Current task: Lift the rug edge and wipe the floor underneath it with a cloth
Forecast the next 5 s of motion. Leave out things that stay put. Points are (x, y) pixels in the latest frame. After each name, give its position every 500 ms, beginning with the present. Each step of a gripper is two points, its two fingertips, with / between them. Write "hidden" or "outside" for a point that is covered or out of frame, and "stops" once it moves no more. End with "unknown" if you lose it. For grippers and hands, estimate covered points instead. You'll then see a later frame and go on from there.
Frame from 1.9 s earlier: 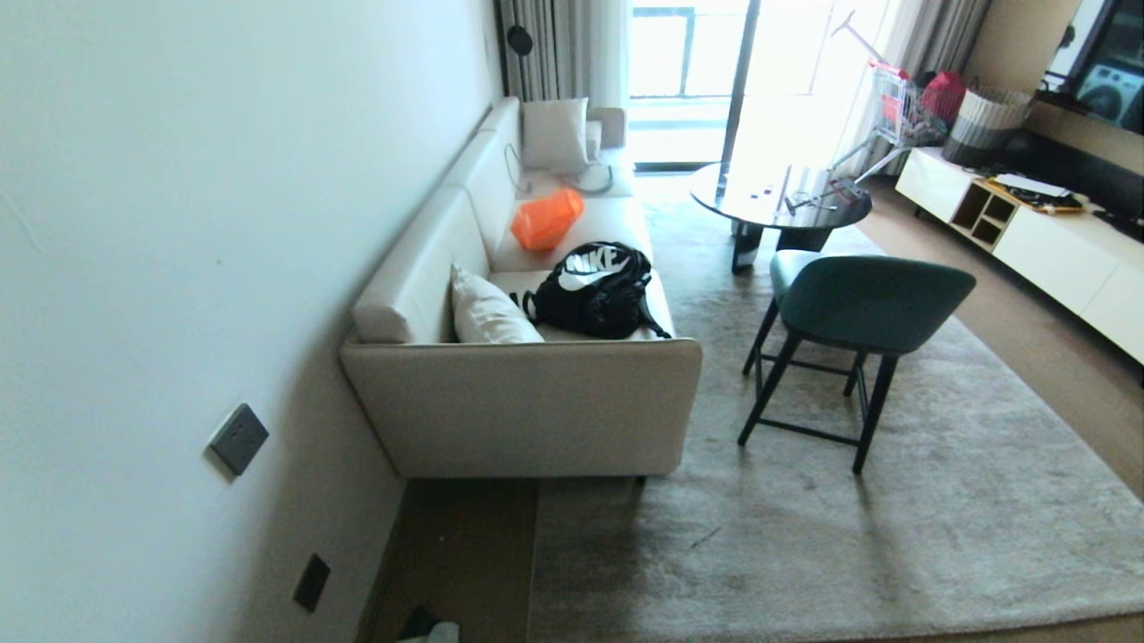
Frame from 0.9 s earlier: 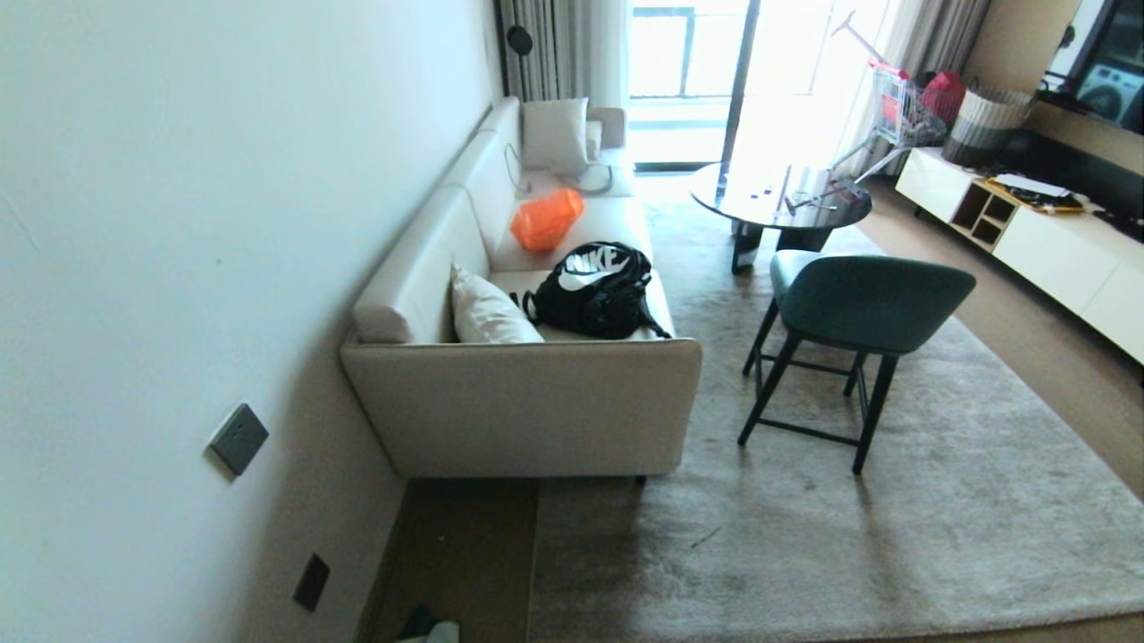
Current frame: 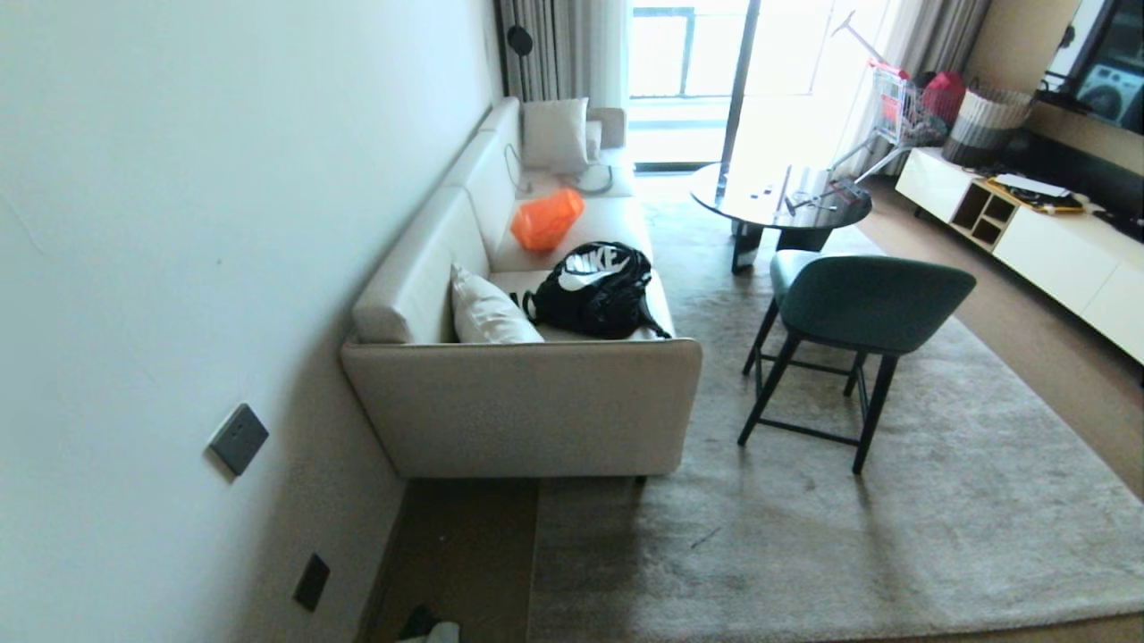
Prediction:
grey cleaning cloth: (425, 639) (425, 639) (422, 636) (418, 632) (413, 624) (406, 615) (399, 606) (394, 599) stops

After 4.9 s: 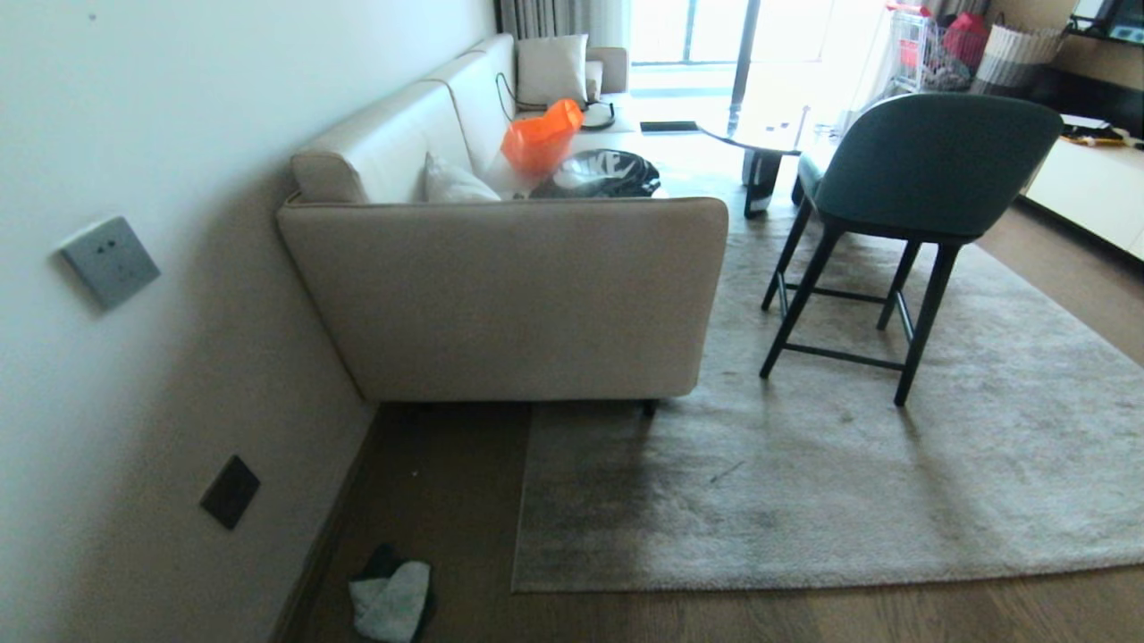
grey cleaning cloth: (391, 597) (391, 597) (391, 597) (391, 597) (391, 597) (391, 597) (391, 597) (390, 585) (389, 561) (386, 534) (382, 509)

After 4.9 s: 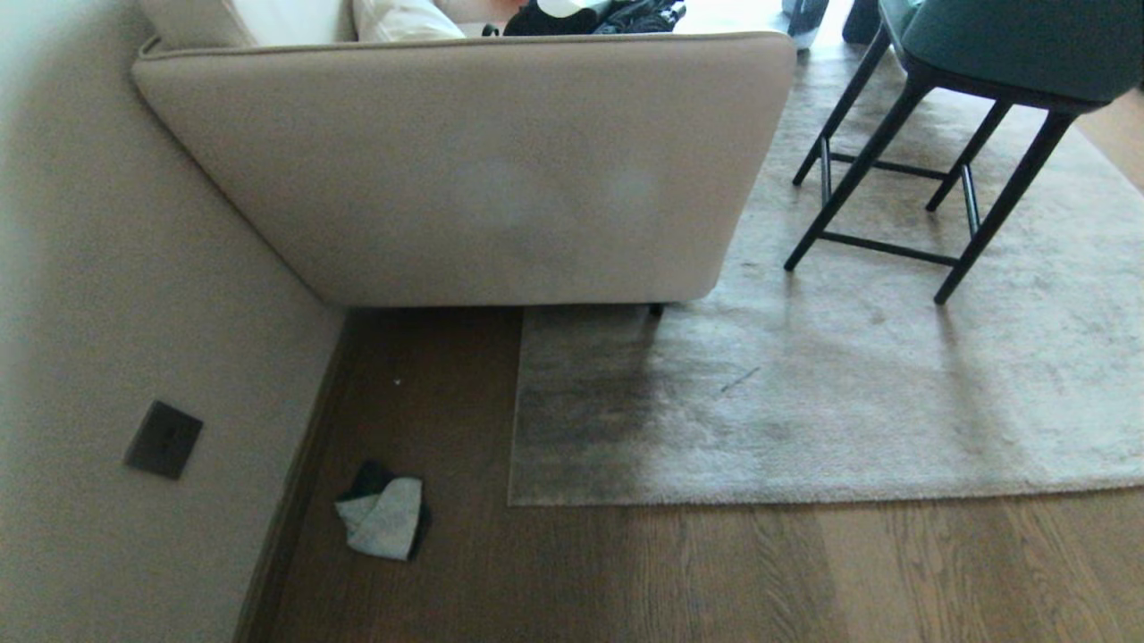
grey cleaning cloth: (383, 513) (376, 489) (367, 466) (357, 444) (346, 422) (327, 402) (309, 383) (288, 364) (262, 347) stops

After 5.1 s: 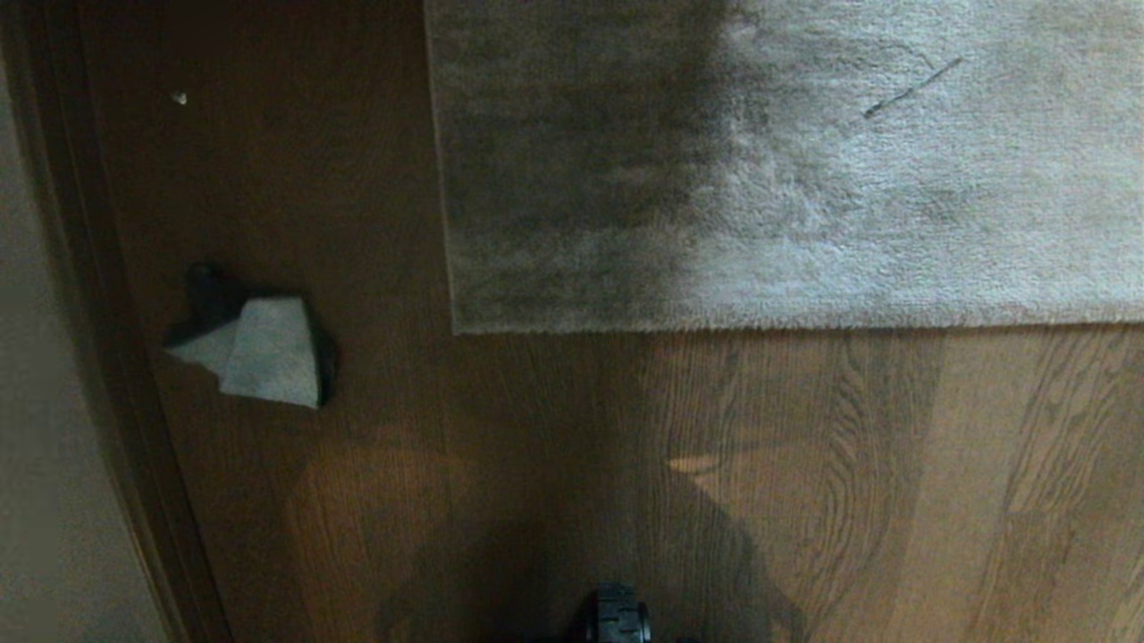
robot's left gripper: outside outside outside outside outside (132, 641)/(135, 641) (157, 619)/(160, 620) (188, 589)/(191, 589) (204, 590)/(216, 593) (172, 570)/(246, 576) (118, 484)/(224, 486)

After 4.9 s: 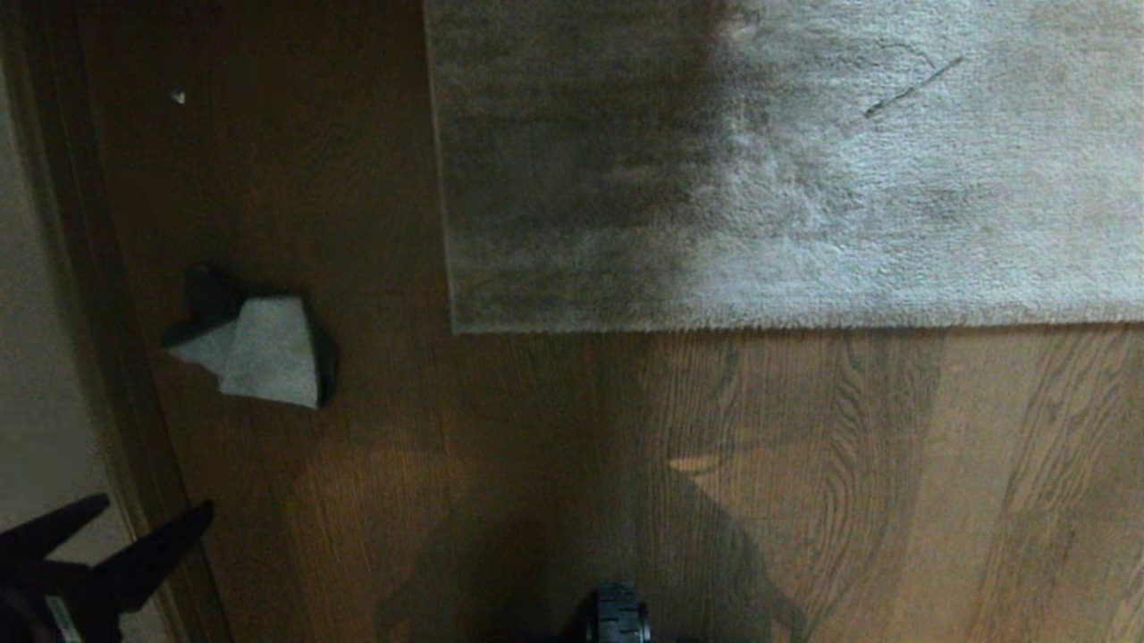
robot's left gripper: (120, 496)/(224, 498) (141, 400)/(251, 400) (176, 360)/(286, 359) (145, 331)/(260, 325) (142, 320)/(254, 312) (132, 308)/(242, 301) (147, 317)/(251, 310) (182, 332)/(276, 326) (207, 333)/(294, 330) (209, 315)/(295, 312) (210, 312)/(295, 309)

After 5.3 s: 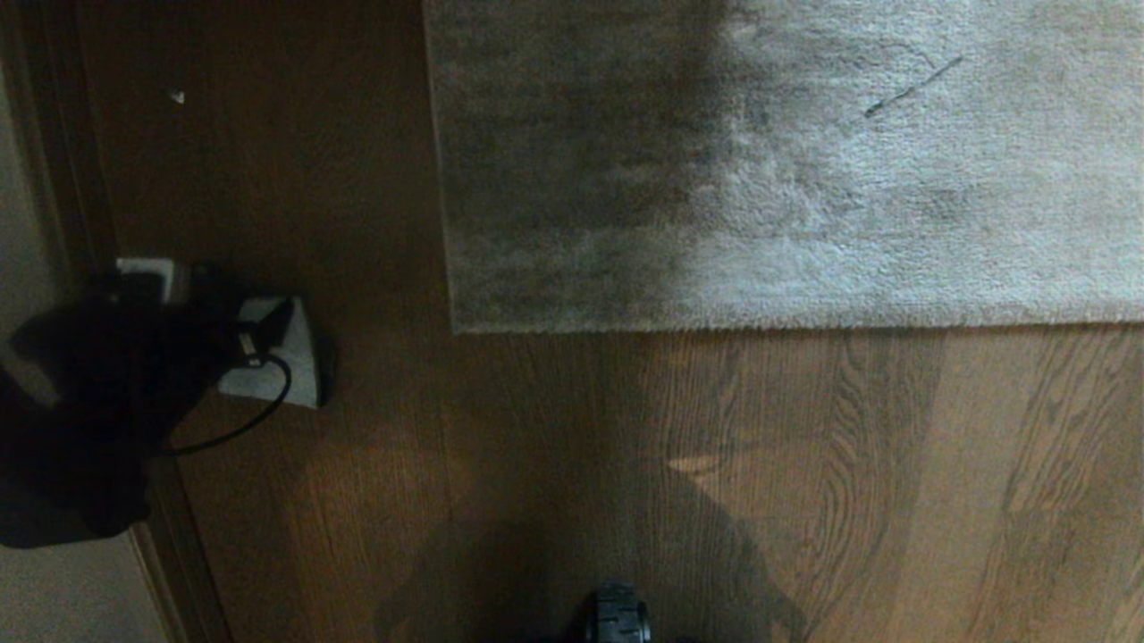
grey cleaning cloth: (254, 343) (254, 343) (256, 348) (258, 352) (262, 353) (261, 354) (258, 360) (246, 363) (237, 370) (251, 411) (261, 446)
robot's left gripper: (210, 306)/(295, 303) (219, 312)/(301, 308) (225, 323)/(306, 319) (228, 328)/(308, 324) (250, 331)/(287, 329) (264, 325)/(269, 325) (259, 337)/(264, 337) (242, 331)/(248, 331) (232, 344)/(238, 343) (253, 383)/(259, 383) (267, 440)/(273, 441)

